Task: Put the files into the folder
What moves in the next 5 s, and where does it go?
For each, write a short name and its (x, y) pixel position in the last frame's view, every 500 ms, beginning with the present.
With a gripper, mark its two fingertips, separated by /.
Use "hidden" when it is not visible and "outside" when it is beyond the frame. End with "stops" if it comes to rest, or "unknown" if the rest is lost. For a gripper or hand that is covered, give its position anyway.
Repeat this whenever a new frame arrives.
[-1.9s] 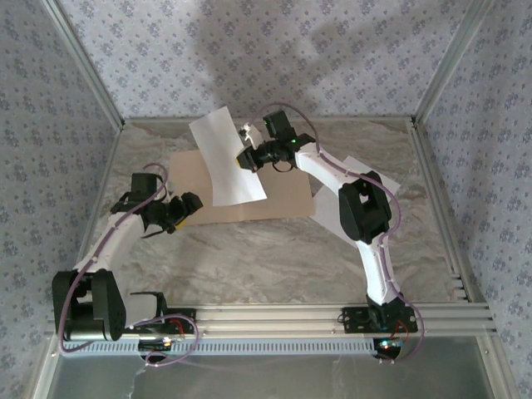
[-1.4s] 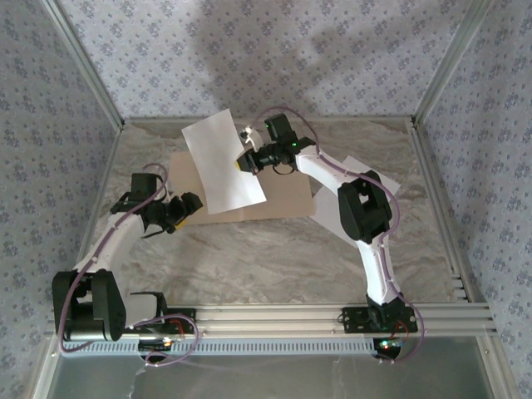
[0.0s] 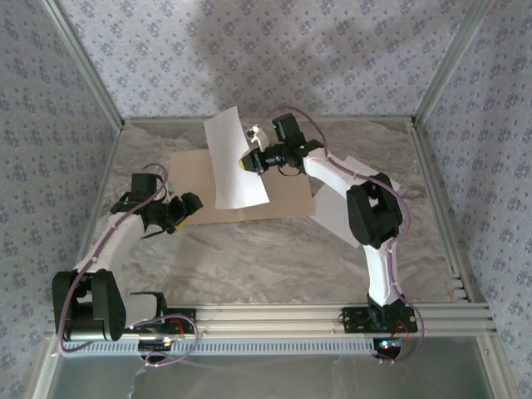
white paper sheet: (234, 160) (230, 160) (227, 172) (225, 173) (219, 173) (212, 173) (208, 173) (206, 175) stops
robot's right gripper: (240, 164)/(240, 164) (236, 164)/(236, 164) (239, 173)/(239, 173) (240, 174)/(241, 174) (232, 176)/(232, 176) (225, 175)/(225, 175) (220, 174)/(220, 173) (217, 177)/(217, 177) (214, 177)/(220, 176) (215, 165)/(223, 164) (218, 164)/(222, 163)

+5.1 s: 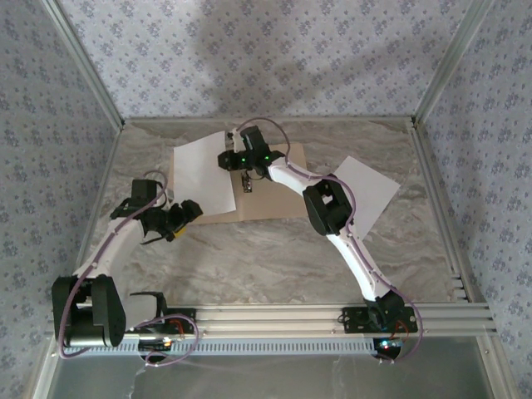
white paper sheet: (203, 177) (204, 177) (202, 178) (201, 182) (199, 187) (199, 188) (201, 190) (203, 190) (209, 190) (212, 190) (216, 194)
brown folder with metal clip: (239, 184) (239, 184) (239, 184) (238, 184) (237, 185) (237, 185) (237, 185) (240, 187) (248, 191) (251, 194) (255, 199)
robot's left gripper: (185, 229)/(200, 215) (186, 229)/(201, 215) (186, 229)/(201, 215) (185, 229)/(200, 215) (184, 229)/(199, 215) (183, 229)/(199, 215) (187, 219)/(203, 206) (197, 210)/(214, 199) (202, 191)/(219, 182) (224, 188)/(240, 182) (225, 195)/(241, 190)
robot's right gripper: (219, 161)/(221, 161) (220, 162)/(221, 162) (217, 164)/(218, 164) (216, 169)/(217, 169) (216, 175)/(217, 175) (216, 171)/(224, 170) (251, 167)/(260, 167) (266, 189)/(275, 190) (272, 199)/(281, 199) (276, 204)/(284, 204) (282, 209)/(291, 208)

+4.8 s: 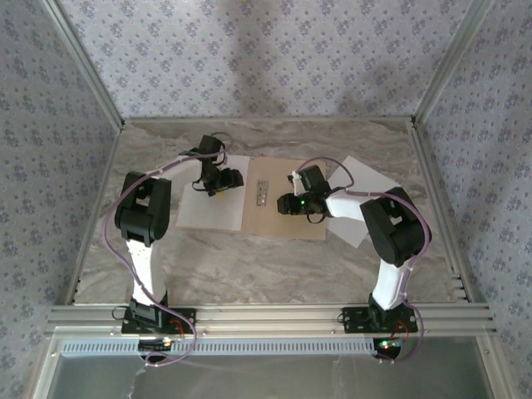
white paper sheet: (214, 190) (218, 199) (219, 204) (218, 210) stops
brown folder with metal clip: (254, 196) (258, 202) (260, 206) (260, 208) stops
robot's left gripper: (224, 192)/(239, 186) (227, 199)/(243, 194) (229, 204)/(245, 199) (229, 209)/(246, 206) (211, 203)/(235, 203) (212, 206)/(236, 211) (212, 203)/(236, 210) (211, 204)/(234, 211) (207, 204)/(231, 210) (202, 205)/(225, 210) (200, 206)/(224, 210)
robot's right gripper: (279, 206)/(288, 206) (285, 212)/(294, 212) (287, 216)/(296, 215) (288, 216)/(297, 215) (288, 216)/(297, 215) stops

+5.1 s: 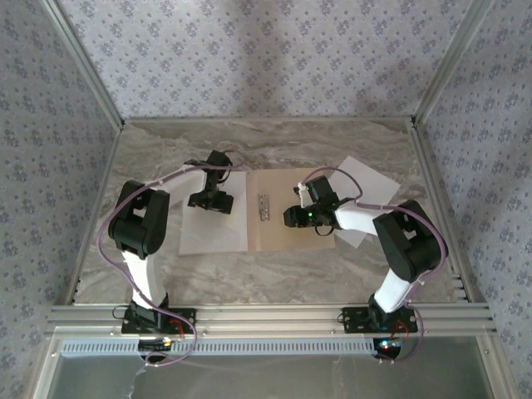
robot's left gripper: (200, 206)/(223, 210) (210, 190)/(234, 195) (221, 200)/(243, 200) (228, 208)/(250, 208) (254, 211)/(273, 212) (256, 221)/(267, 221) (257, 223)/(262, 223) (257, 221)/(262, 221) stops
robot's right gripper: (285, 219)/(294, 219) (281, 218)/(290, 217) (272, 226)/(281, 225) (276, 215)/(286, 215) (304, 197)/(313, 198) (301, 202)/(311, 203) (302, 202)/(311, 204) (300, 203)/(308, 205) (299, 205)/(307, 207) stops

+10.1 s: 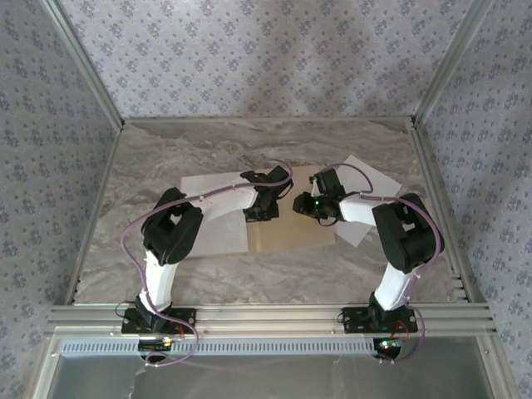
white paper sheet: (213, 214) (213, 207) (211, 206) (211, 206) (211, 206) (206, 205) (201, 203) (196, 202) stops
brown folder with metal clip: (255, 209) (253, 208) (252, 208) (252, 208) (252, 208) (247, 206) (241, 205) (236, 204) stops
robot's left gripper: (261, 217)/(262, 217) (257, 202)/(262, 202) (253, 195)/(261, 194) (246, 217)/(250, 217) (256, 192)/(259, 192) (257, 187)/(259, 187) (240, 183)/(244, 182) (210, 205)/(214, 204) (240, 187)/(244, 187) (259, 196)/(264, 196) (275, 199)/(279, 198)
robot's right gripper: (294, 207)/(301, 209) (292, 209)/(298, 211) (291, 209)/(298, 211) (291, 209)/(298, 211) (291, 209)/(298, 211) (291, 209)/(298, 211) (284, 207)/(291, 208) (276, 206)/(282, 207) (302, 184)/(310, 187) (314, 208)/(322, 213) (331, 226)/(339, 231)

